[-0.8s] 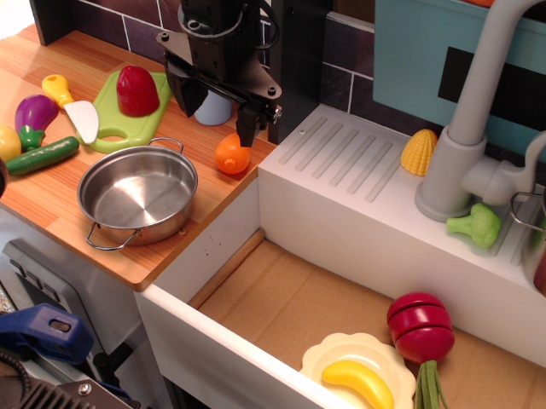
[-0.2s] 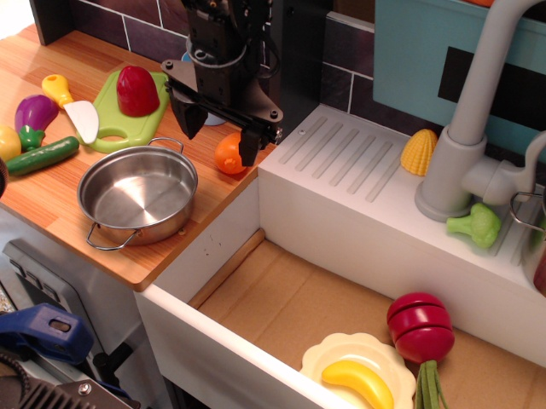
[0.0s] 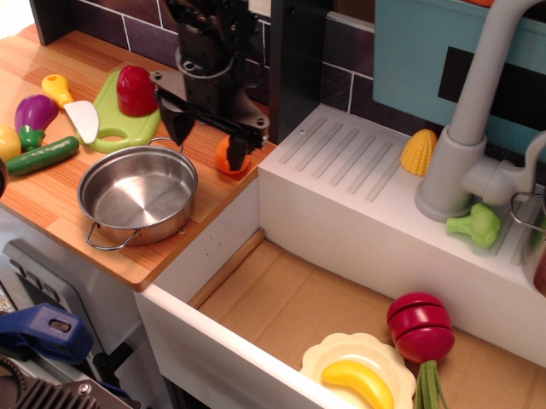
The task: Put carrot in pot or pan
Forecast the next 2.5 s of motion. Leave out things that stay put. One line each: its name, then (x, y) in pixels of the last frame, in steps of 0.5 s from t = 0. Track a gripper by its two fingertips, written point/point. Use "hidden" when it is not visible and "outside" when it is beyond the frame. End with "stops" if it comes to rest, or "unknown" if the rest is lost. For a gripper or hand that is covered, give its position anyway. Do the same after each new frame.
orange toy carrot: (232, 154) (232, 154) (232, 154) (228, 154) (215, 135) (202, 111)
black robot gripper: (179, 146)/(235, 171) (188, 136)/(243, 161) (199, 144)/(250, 165) (208, 148)/(249, 166) (197, 129)/(237, 148) (183, 105)/(225, 127)

